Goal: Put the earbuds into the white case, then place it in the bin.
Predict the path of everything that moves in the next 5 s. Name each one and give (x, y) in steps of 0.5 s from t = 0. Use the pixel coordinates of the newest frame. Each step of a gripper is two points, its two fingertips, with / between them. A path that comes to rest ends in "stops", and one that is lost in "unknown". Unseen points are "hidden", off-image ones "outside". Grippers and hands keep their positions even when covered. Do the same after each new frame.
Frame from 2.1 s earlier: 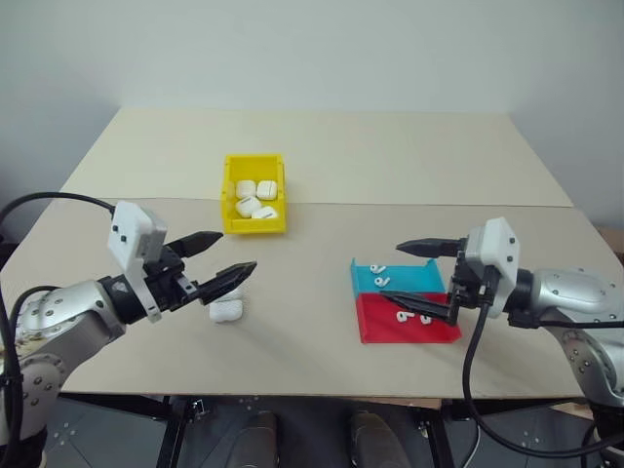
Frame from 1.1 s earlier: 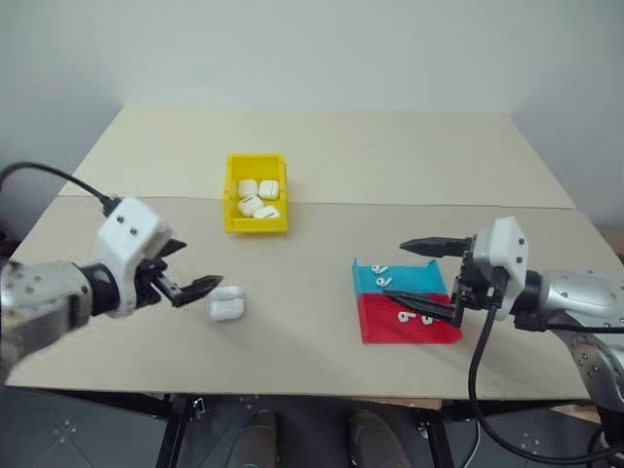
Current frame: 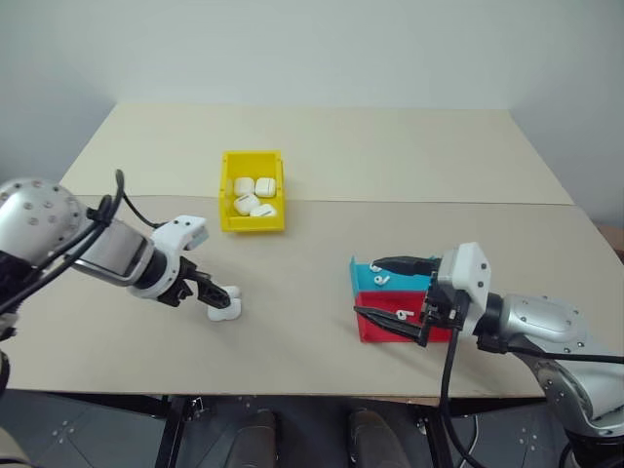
white earbud charging case: (225, 303) (225, 303) (225, 303) (225, 303) (231, 296) (233, 292) (232, 292) (232, 292) (232, 292) (233, 291) (233, 276)
left gripper: (225, 293)/(230, 304) (219, 292)/(224, 299) (198, 299)/(205, 307) (202, 319)/(212, 331) (211, 306)/(221, 315) (191, 300)/(200, 309) (190, 296)/(198, 314) (213, 285)/(221, 318) (223, 281)/(232, 319) (224, 281)/(234, 313) (223, 267)/(237, 294)
right gripper: (371, 263)/(353, 308) (370, 262)/(350, 307) (368, 263)/(348, 308) (368, 263)/(348, 308) (370, 262)/(349, 307) (371, 265)/(349, 311) (368, 268)/(347, 314) stops

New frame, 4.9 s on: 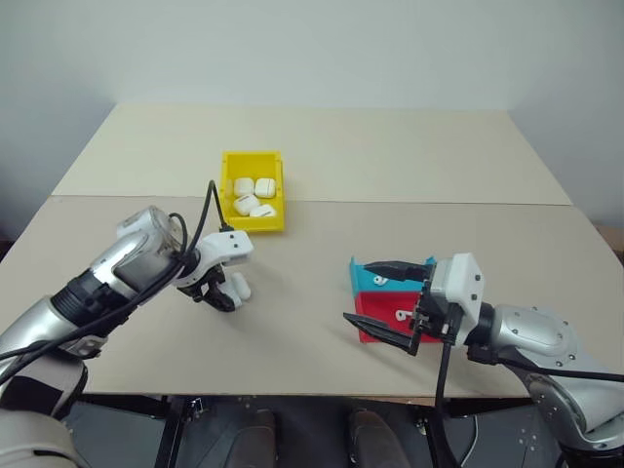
white earbud charging case: (233, 291) (232, 217) (352, 175) (361, 203) (357, 226) (354, 227) (352, 224) (355, 219) (365, 219) (372, 225) (372, 227)
white earbud: (405, 316) (405, 316) (405, 316) (405, 316) (405, 316) (405, 316) (402, 314) (395, 261) (392, 205) (386, 203) (379, 201)
left gripper: (224, 280)/(235, 309) (220, 214)/(247, 236) (340, 170)/(375, 201) (351, 195)/(379, 234) (349, 215)/(374, 257) (346, 216)/(371, 257) (344, 213)/(371, 255) (346, 209)/(374, 249) (356, 210)/(382, 250) (363, 215)/(388, 257) (363, 218)/(387, 259)
right gripper: (363, 267)/(342, 314) (370, 264)/(351, 311) (391, 253)/(377, 300) (402, 276)/(394, 312) (407, 301)/(401, 323) (404, 308)/(401, 325) (402, 310)/(401, 320) (397, 255)/(391, 267) (395, 199)/(384, 212) (389, 195)/(376, 209) (381, 192)/(368, 207)

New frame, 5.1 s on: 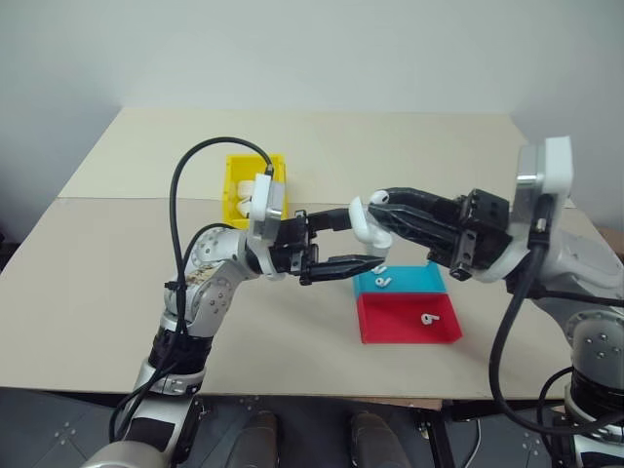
white earbud charging case: (371, 227) (366, 225) (355, 217) (343, 209) (360, 236) (369, 259) (367, 277) (365, 278) (363, 275) (360, 270) (358, 264)
white earbud: (377, 201) (395, 232) (420, 269) stops
white earbud: (429, 319) (429, 319) (429, 319) (429, 319) (429, 319) (429, 319) (429, 319) (428, 318) (426, 288) (422, 237) (450, 203)
left gripper: (362, 218)/(386, 259) (357, 216)/(381, 258) (347, 209)/(371, 246) (333, 205)/(363, 232) (350, 230)/(379, 264) (359, 248)/(387, 290) (358, 258)/(382, 311) (357, 258)/(379, 313) (354, 256)/(376, 310) (352, 252)/(373, 306) (349, 247)/(371, 297)
right gripper: (379, 192)/(367, 207) (388, 190)/(371, 217) (406, 192)/(385, 237) (433, 234)/(421, 279) (430, 287)/(436, 329) (427, 301)/(429, 325) (426, 308)/(428, 325) (426, 312)/(426, 325) (426, 280)/(422, 293) (425, 227)/(415, 240) (449, 190)/(444, 204)

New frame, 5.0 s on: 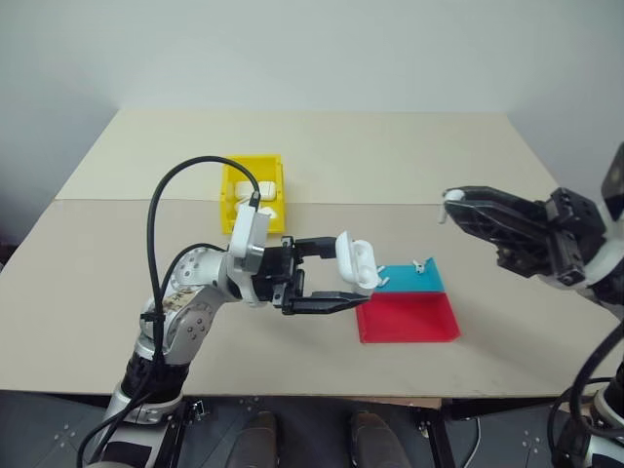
white earbud charging case: (358, 264) (359, 261) (359, 263) (359, 261) (359, 261) (355, 255) (352, 249) stops
white earbud: (450, 203) (392, 224) (368, 232) (363, 240) (361, 249) (358, 242) (356, 236) stops
left gripper: (349, 247)/(371, 297) (351, 245)/(373, 295) (351, 247)/(371, 297) (352, 245)/(371, 294) (351, 246)/(370, 294) (348, 239)/(368, 288) (345, 234)/(367, 282) stops
right gripper: (449, 190)/(444, 204) (389, 212)/(381, 229) (366, 219)/(358, 236) (366, 218)/(355, 246) (370, 214)/(356, 255) (373, 230)/(366, 263) (374, 252)/(376, 275) (375, 271)/(384, 286) (376, 273)/(384, 286) (377, 275)/(383, 287) (386, 269)/(390, 280)

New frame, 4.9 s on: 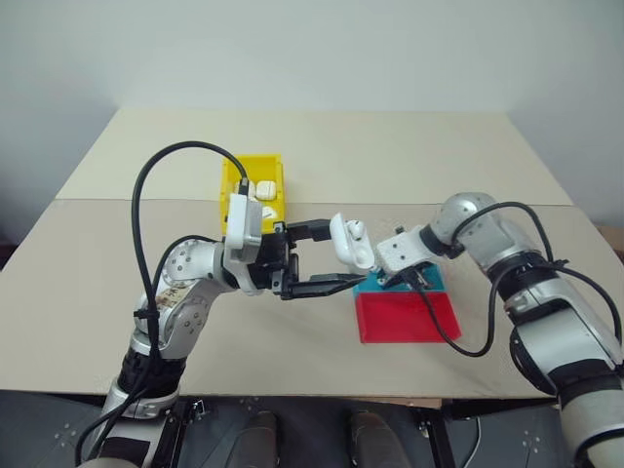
white earbud charging case: (352, 244) (359, 246) (362, 248) (364, 250) (366, 250) (363, 249) (365, 248) (371, 247) (380, 247) (339, 176) (281, 151)
white earbud: (356, 231) (364, 233) (366, 236) (368, 237) (369, 237) (365, 236) (368, 234) (372, 234) hidden hidden hidden
white earbud: (383, 281) (421, 243) (411, 219) (400, 225) (382, 242) (371, 254) (374, 256) (377, 255) hidden hidden hidden
left gripper: (344, 229)/(368, 278) (351, 230)/(373, 281) (353, 233)/(375, 284) (355, 235)/(378, 285) (357, 236)/(380, 286) (354, 235)/(375, 284) (356, 233)/(379, 281) (362, 231)/(385, 279) (367, 230)/(391, 273) (324, 168)/(353, 196) (261, 138)/(298, 153)
right gripper: (378, 277)/(383, 288) (416, 236)/(417, 249) (412, 207)/(410, 220) (401, 212)/(399, 227) (383, 230)/(379, 245) (367, 238)/(373, 274) (380, 232)/(388, 263) (384, 227)/(382, 232) (344, 234)/(341, 241) (394, 185)/(392, 190) (390, 201)/(388, 205)

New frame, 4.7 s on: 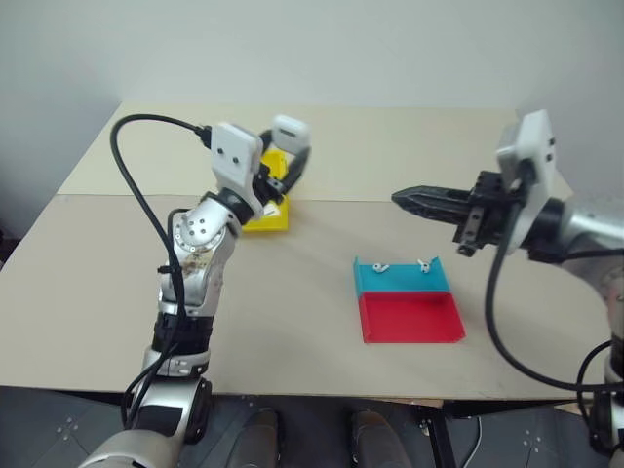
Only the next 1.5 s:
white earbud charging case: (291, 135) (274, 161) (257, 188) (251, 199)
left gripper: (274, 131)/(309, 148) (253, 143)/(290, 156) (232, 156)/(271, 163) (219, 160)/(260, 184)
right gripper: (393, 194)/(391, 199) (388, 205)/(386, 210) (383, 217)/(381, 221) (383, 228)/(381, 232)

